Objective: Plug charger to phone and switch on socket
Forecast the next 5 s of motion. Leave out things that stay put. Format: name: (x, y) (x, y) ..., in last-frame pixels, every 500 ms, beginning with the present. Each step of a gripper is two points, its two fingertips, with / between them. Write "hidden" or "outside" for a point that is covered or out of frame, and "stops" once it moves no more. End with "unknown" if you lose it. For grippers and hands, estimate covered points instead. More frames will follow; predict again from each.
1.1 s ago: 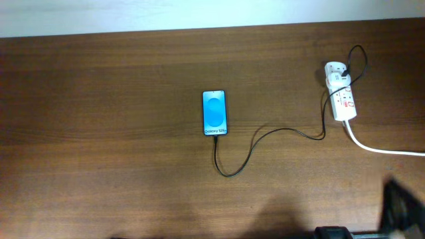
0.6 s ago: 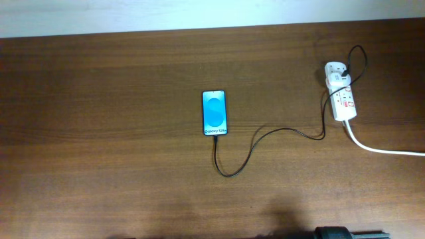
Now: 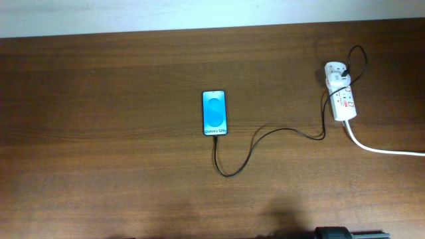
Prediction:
robot's left gripper: outside outside outside outside outside outside outside outside outside outside (91, 156)/(130, 151)
robot's right gripper: outside outside outside outside outside outside outside (314, 134)/(352, 133) (308, 140)/(342, 143) stops

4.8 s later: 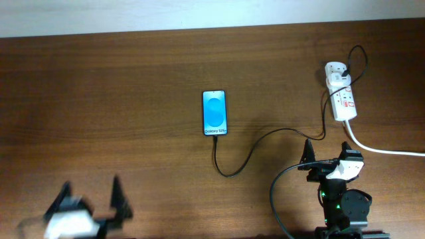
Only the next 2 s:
robot's left gripper: (66, 184)/(113, 177) (102, 154)/(138, 151) stops

